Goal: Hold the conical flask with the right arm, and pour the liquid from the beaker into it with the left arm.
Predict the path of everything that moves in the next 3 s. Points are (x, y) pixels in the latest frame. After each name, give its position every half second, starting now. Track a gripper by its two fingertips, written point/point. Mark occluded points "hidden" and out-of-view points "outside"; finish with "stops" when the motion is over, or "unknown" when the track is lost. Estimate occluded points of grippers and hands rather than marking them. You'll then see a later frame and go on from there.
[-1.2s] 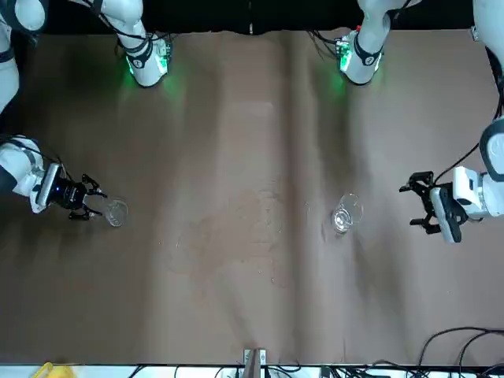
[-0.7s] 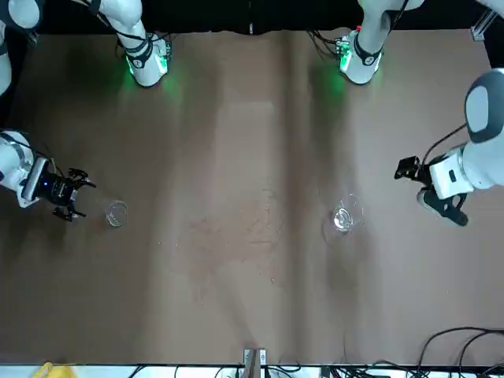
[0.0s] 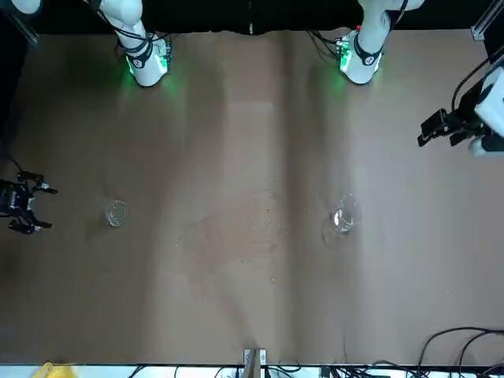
left gripper: (58, 191)/(52, 226) (58, 184)/(50, 217) (73, 179)/(58, 207) (84, 177)/(60, 195) (79, 166)/(52, 177) (74, 153)/(45, 163) (87, 146)/(55, 156)

